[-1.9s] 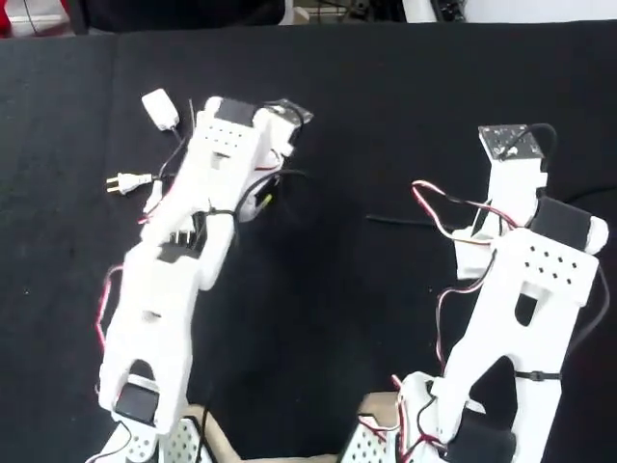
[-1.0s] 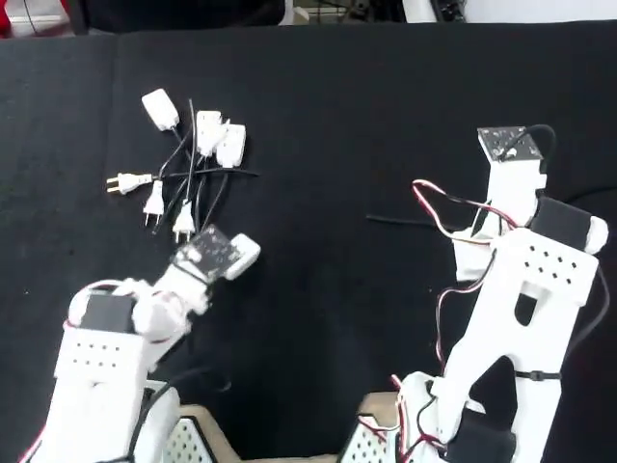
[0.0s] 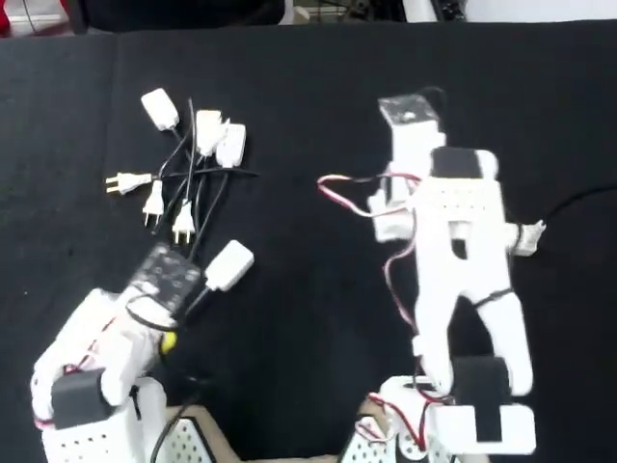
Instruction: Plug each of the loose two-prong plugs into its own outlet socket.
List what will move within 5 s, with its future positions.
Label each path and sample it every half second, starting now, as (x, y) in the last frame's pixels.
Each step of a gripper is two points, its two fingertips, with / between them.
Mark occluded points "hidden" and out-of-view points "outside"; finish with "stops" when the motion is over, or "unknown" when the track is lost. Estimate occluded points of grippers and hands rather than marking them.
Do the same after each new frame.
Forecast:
white outlet socket with black cord: (228, 159) (228, 159) (228, 159) (230, 159) (241, 159) stops
left gripper: (143, 330)/(169, 345) (90, 324)/(116, 321) (97, 329)/(123, 324) (98, 333)/(124, 329) stops
right gripper: (411, 214)/(426, 212) (305, 188)/(319, 184) (212, 174)/(225, 168) (204, 166)/(219, 163) (210, 166)/(234, 163) (210, 167)/(240, 164) (207, 167)/(241, 164) (203, 170)/(236, 167) (188, 183)/(216, 178) (178, 184)/(209, 178) (175, 192)/(204, 184)

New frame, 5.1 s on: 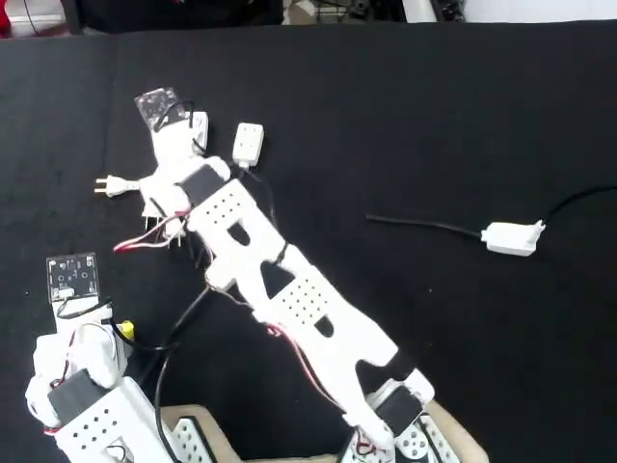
white two-prong plug with black cord: (176, 200) (177, 200) (178, 206) (183, 222) (185, 222) (185, 220) (195, 200) (243, 167) (305, 248) (294, 258) (292, 256)
white two-prong plug with black cord: (194, 151) (197, 152) (200, 155) (205, 161) stops
right gripper: (174, 194)/(203, 185) (175, 197)/(202, 189) (177, 202)/(197, 196) (179, 217)/(192, 212) (182, 220)/(192, 216) (182, 220)/(191, 216) (192, 201)/(201, 197) (241, 173)/(251, 168) (303, 253)/(312, 248) (292, 264)/(301, 259) (289, 260)/(298, 256)

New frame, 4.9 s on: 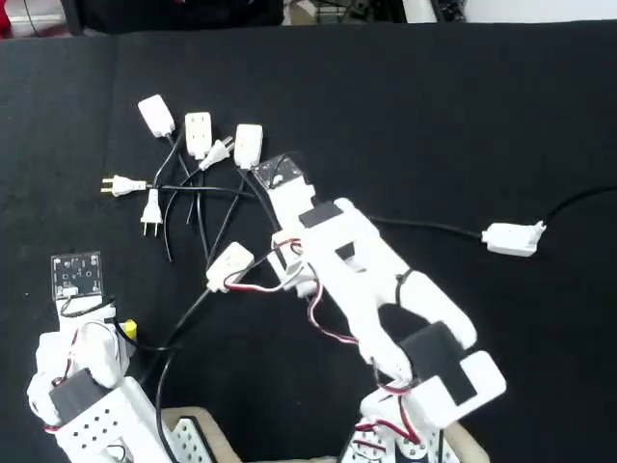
white two-prong plug with black cord: (292, 256) (292, 256) (295, 263) (295, 269) (296, 274) (293, 273) (290, 273) (288, 273) (293, 279) stops
right gripper: (289, 260)/(298, 256) (289, 260)/(298, 256) (292, 269)/(301, 264) (293, 274)/(302, 270) (294, 280)/(303, 275) (291, 279)/(300, 274) (288, 278)/(297, 273) (286, 279)/(295, 273) (291, 285)/(300, 279) stops

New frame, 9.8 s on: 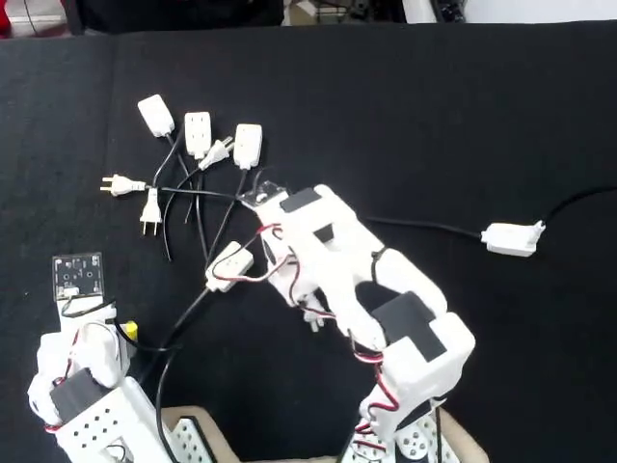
white two-prong plug with black cord: (293, 284) (294, 284) (294, 285) (294, 287) (294, 287) (293, 287) (292, 287) (301, 280) (313, 272) stops
right gripper: (291, 287)/(300, 282) (291, 287)/(299, 282) (290, 287)/(299, 282) (292, 289)/(301, 283) (292, 290)/(301, 285) (290, 291)/(299, 285) (289, 291)/(297, 285) (299, 286)/(307, 280) (312, 279)/(320, 273) (312, 275)/(321, 269) (308, 271)/(319, 265)

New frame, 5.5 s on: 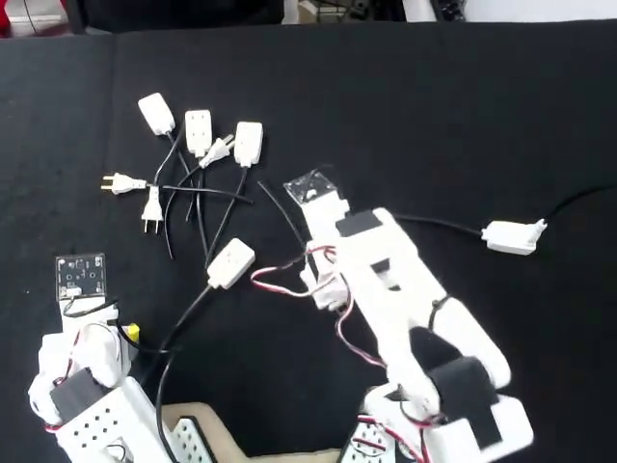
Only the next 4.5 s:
right gripper: (315, 278)/(327, 272) (315, 278)/(329, 271) (318, 276)/(335, 269) (319, 278)/(335, 270) (319, 280)/(335, 272) (320, 282)/(335, 274) (321, 284)/(335, 276) (317, 286)/(332, 278) (323, 285)/(335, 278) (324, 287)/(336, 280)

